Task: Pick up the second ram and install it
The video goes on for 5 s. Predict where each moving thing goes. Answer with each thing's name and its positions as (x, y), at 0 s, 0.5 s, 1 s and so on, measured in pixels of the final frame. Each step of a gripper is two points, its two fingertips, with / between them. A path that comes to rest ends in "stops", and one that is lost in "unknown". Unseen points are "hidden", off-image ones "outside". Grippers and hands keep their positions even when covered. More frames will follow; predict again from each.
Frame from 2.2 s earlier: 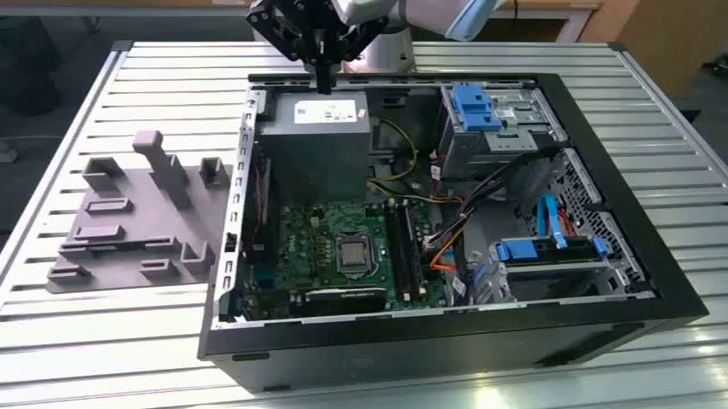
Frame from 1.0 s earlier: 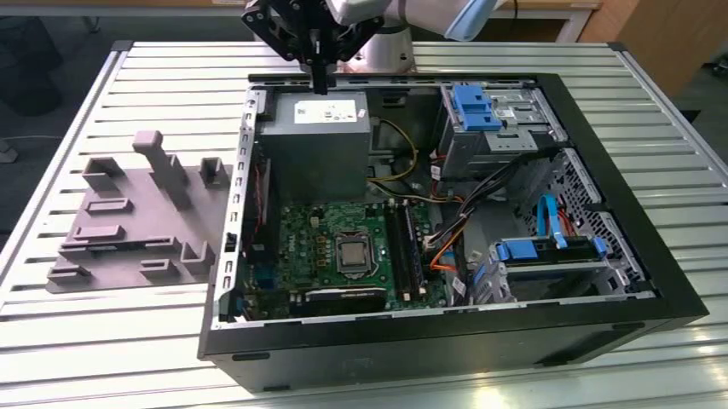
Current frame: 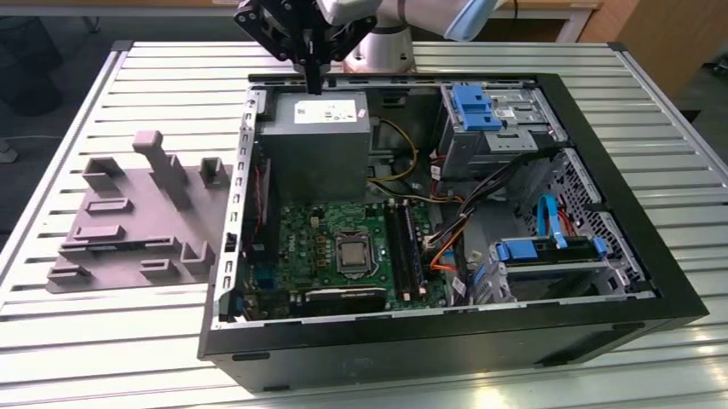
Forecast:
gripper: (313, 97)/(312, 97) (310, 97)/(309, 97) (307, 97)/(306, 97) (304, 97)/(304, 97) (301, 97)/(301, 97) (299, 97)/(299, 97) (297, 98)/(297, 98) (296, 98)/(295, 98) stops

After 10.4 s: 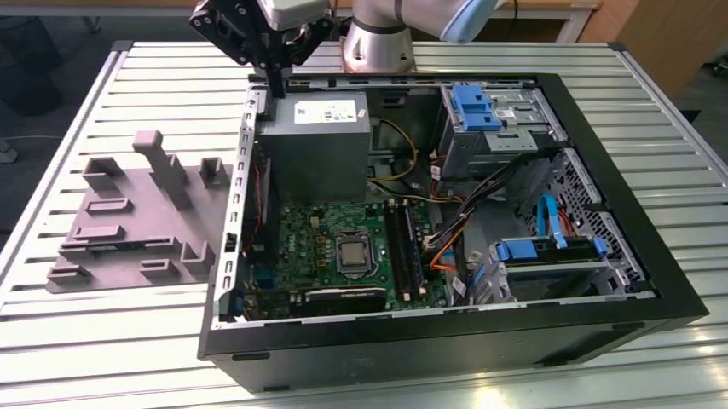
gripper: (277, 101)/(277, 101) (275, 101)/(275, 101) (273, 101)/(273, 101) (272, 101)/(271, 101) (270, 102)/(270, 102) (269, 102)/(268, 102) (267, 102)/(267, 102) (266, 102)/(265, 102) (264, 102)/(263, 102) stops

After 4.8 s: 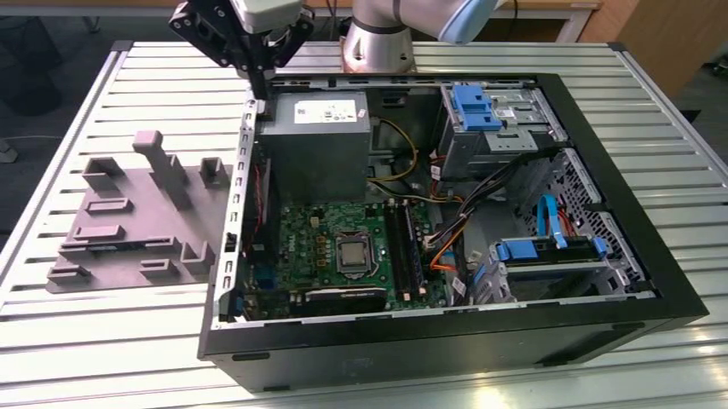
gripper: (261, 103)/(260, 103) (258, 103)/(258, 103) (256, 103)/(255, 103) (253, 103)/(252, 103) (250, 104)/(249, 104) (246, 104)/(245, 104) (241, 104)/(241, 104) (237, 104)/(236, 104) stops

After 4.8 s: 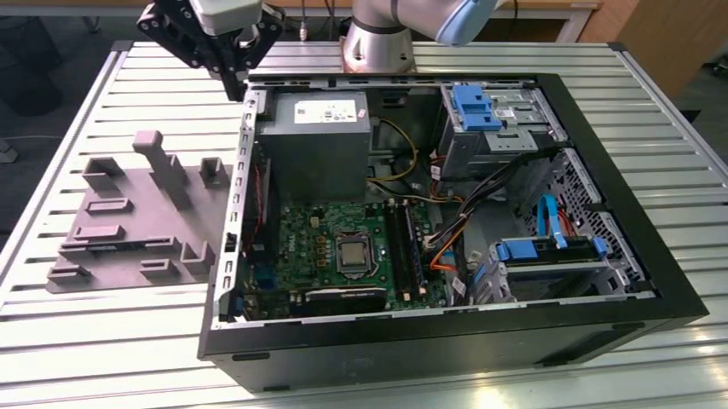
gripper: (235, 105)/(235, 105) (230, 105)/(229, 105) (224, 109)/(223, 109) (217, 114)/(216, 114) (209, 117)/(208, 117) (198, 118)/(197, 118) (187, 118)/(187, 118) (187, 119)/(186, 119) (186, 119)/(186, 119) (185, 119)/(184, 119) (179, 119)/(178, 119)

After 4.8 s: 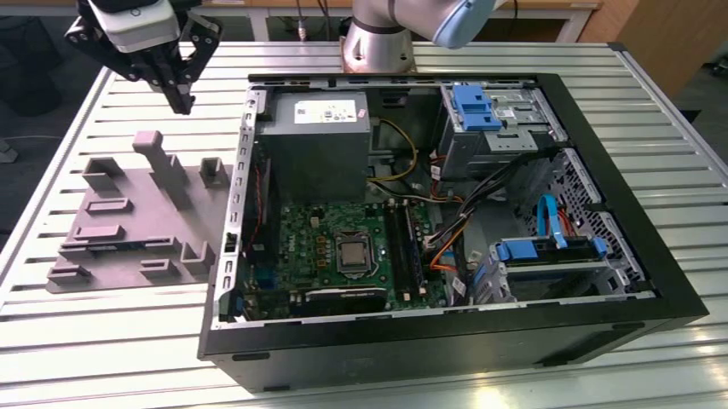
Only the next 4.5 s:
gripper: (182, 119)/(181, 119) (174, 119)/(173, 119) (165, 119)/(165, 119) (156, 120)/(156, 120) (147, 122)/(147, 122) (135, 124)/(135, 124) (122, 128)/(121, 128) (107, 134)/(107, 134) (93, 139)/(92, 139) (77, 145)/(76, 145)

